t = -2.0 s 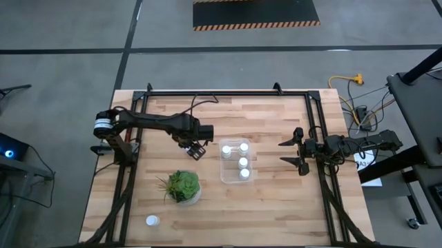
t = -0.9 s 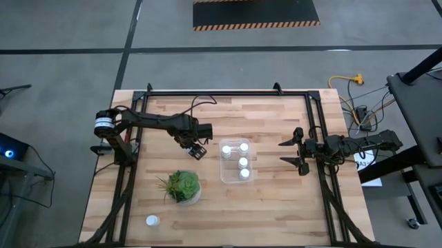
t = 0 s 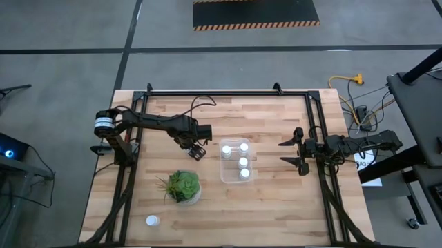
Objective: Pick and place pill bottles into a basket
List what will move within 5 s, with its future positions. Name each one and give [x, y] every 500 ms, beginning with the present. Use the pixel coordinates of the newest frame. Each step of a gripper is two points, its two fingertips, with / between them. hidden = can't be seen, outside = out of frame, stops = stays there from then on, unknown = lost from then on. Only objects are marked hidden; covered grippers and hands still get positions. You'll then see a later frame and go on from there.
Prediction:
robot's left gripper: [187, 144]/[194, 151] [189, 145]/[193, 149] [196, 142]/[199, 147] [203, 136]/[206, 141] [217, 140]/[219, 146] [220, 146]/[222, 152] [221, 154]/[223, 160] [223, 156]/[225, 162] stops

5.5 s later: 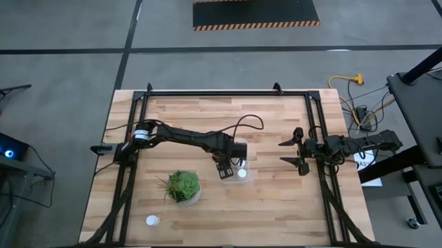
robot's left gripper: [222, 157]/[224, 163] [222, 155]/[225, 163] [224, 153]/[227, 161] [222, 147]/[226, 155] [214, 145]/[217, 154] [205, 160]/[206, 171] [188, 195]/[193, 203] [169, 214]/[177, 218] [152, 222]/[162, 225] [152, 215]/[162, 218] [148, 221]/[159, 224]

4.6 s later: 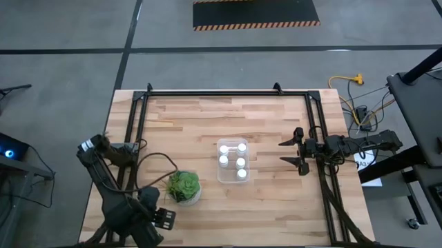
robot's left gripper: [152, 215]/[162, 218] [148, 221]/[159, 225] [149, 225]/[159, 229] [148, 226]/[158, 229] [146, 221]/[156, 224] [148, 223]/[157, 226] [147, 222]/[157, 225] [148, 222]/[157, 225] [150, 223]/[159, 227] [151, 225]/[157, 228] [153, 229]/[158, 233]

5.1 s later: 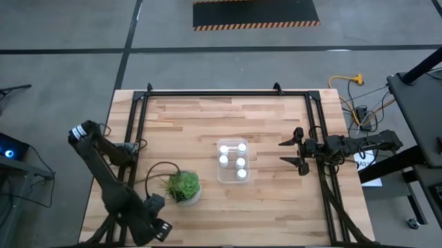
white pill bottle: hidden [198, 201] [214, 177] [223, 163] hidden hidden hidden hidden hidden hidden [220, 174]
robot's left gripper: [155, 229]/[160, 233] [191, 199]/[191, 204] [214, 161]/[215, 168] [218, 160]/[218, 167] [222, 161]/[222, 168] [224, 165]/[224, 171] [217, 167]/[217, 173] [218, 166]/[218, 176] [225, 159]/[223, 174] [244, 146]/[242, 164] [237, 143]/[235, 161]

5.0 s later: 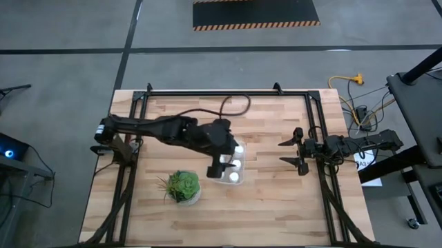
robot's left gripper: [237, 143]/[235, 161] [209, 119]/[210, 136] [185, 114]/[186, 131] [174, 118]/[171, 136] [151, 118]/[146, 136] [120, 112]/[115, 131] [129, 119]/[125, 137] [134, 121]/[130, 139] [148, 126]/[144, 143] [169, 137]/[166, 153] [175, 144]/[172, 159]

